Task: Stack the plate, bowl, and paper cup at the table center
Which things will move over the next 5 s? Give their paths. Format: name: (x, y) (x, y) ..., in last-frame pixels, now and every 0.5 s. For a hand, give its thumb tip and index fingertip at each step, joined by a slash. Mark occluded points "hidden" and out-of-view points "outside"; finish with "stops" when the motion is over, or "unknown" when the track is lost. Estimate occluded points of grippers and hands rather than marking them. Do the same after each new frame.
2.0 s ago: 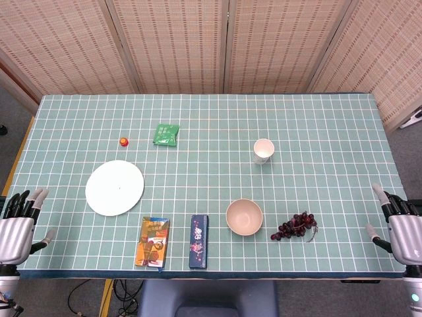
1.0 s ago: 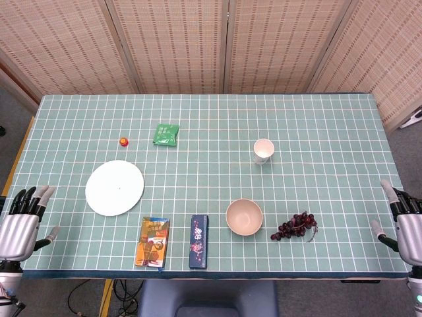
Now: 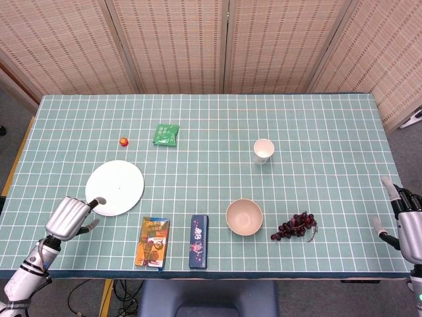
white round plate: (115, 188) (115, 188) (115, 188) (115, 187) (115, 184) (116, 176) (116, 170) (137, 165) (163, 166) (179, 168) (183, 172)
left robot hand: (98, 221)/(105, 201) (109, 222)/(114, 206) (111, 219)/(115, 205) (113, 215)/(115, 201) (113, 211)/(115, 199) (113, 203)/(114, 194) (114, 190)/(114, 183) (127, 183)/(129, 177) (152, 184)/(154, 177) (170, 186)/(173, 180) (175, 193)/(179, 186)
right robot hand: (373, 217)/(383, 177) (373, 219)/(383, 179) (376, 221)/(386, 180) (378, 223)/(389, 182) (380, 223)/(392, 182) (382, 223)/(394, 182) (383, 223)/(396, 182) (384, 223)/(397, 182) (386, 225)/(400, 183) (390, 225)/(404, 184) (392, 227)/(407, 185)

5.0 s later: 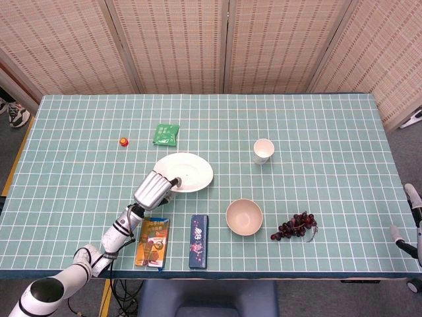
pinkish beige bowl: (244, 217) (244, 217) (244, 217) (244, 217) (244, 217) (244, 217) (244, 217) (244, 217) (244, 216) (240, 211) (223, 194)
left robot hand: (175, 193)/(179, 186) (171, 208)/(187, 180) (157, 200)/(167, 164) (119, 197)/(122, 161) (93, 199)/(90, 162) (76, 213)/(72, 176) (65, 220)/(60, 183) (63, 222)/(57, 184) stops
right robot hand: (392, 227)/(407, 185) (389, 224)/(404, 184) (386, 223)/(398, 183) (367, 225)/(367, 187) (316, 228)/(304, 205) (302, 236)/(289, 216) (283, 234)/(269, 218) (264, 231)/(253, 221) (258, 232)/(248, 224) (253, 227)/(244, 219) (236, 212)/(227, 201)

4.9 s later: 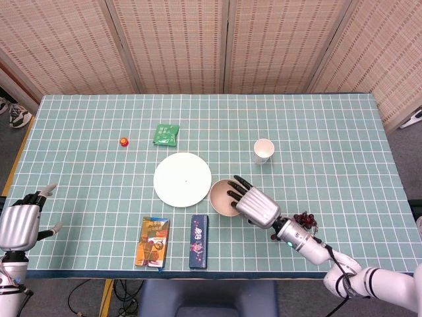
pinkish beige bowl: (228, 197) (205, 182) (190, 175) (185, 175) stops
white paper cup: (263, 151) (263, 151) (263, 151) (263, 151) (263, 151) hidden (263, 151) (263, 151) (263, 151) (263, 151) (253, 153)
left robot hand: (61, 223)/(55, 185) (61, 224)/(55, 186) (60, 226)/(54, 187) (58, 228)/(52, 188) (58, 227)/(52, 188) (61, 227)/(55, 188) (61, 227)/(55, 188) (59, 228)/(53, 188) (57, 228)/(50, 189) stops
right robot hand: (241, 215)/(232, 204) (217, 198)/(207, 187) (201, 190)/(190, 179) (195, 189)/(184, 178) (199, 185)/(179, 167) (243, 169)/(221, 141) (267, 164)/(251, 130) (268, 165)/(254, 132) (264, 165)/(252, 136) (262, 164)/(253, 142) (255, 167)/(243, 144)

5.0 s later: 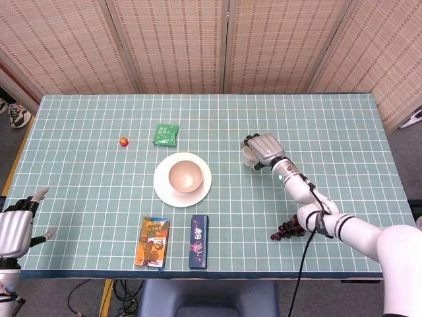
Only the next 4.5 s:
white paper cup: (253, 153) (212, 162) (189, 168) (185, 172) stops
left robot hand: (55, 228)/(47, 188) (55, 228)/(47, 188) (50, 232)/(42, 191) (47, 233)/(39, 192) (46, 234)/(37, 193) (49, 232)/(41, 192) (54, 229)/(47, 188) (55, 226)/(46, 186) (57, 226)/(49, 185) (57, 227)/(50, 187)
right robot hand: (255, 167)/(243, 144) (215, 174)/(200, 152) (194, 180)/(177, 158) (189, 184)/(173, 162) (187, 186)/(170, 165) (190, 177)/(171, 152) (252, 165)/(240, 136) (339, 196)/(335, 164) (371, 223)/(372, 193) (382, 232)/(384, 199)

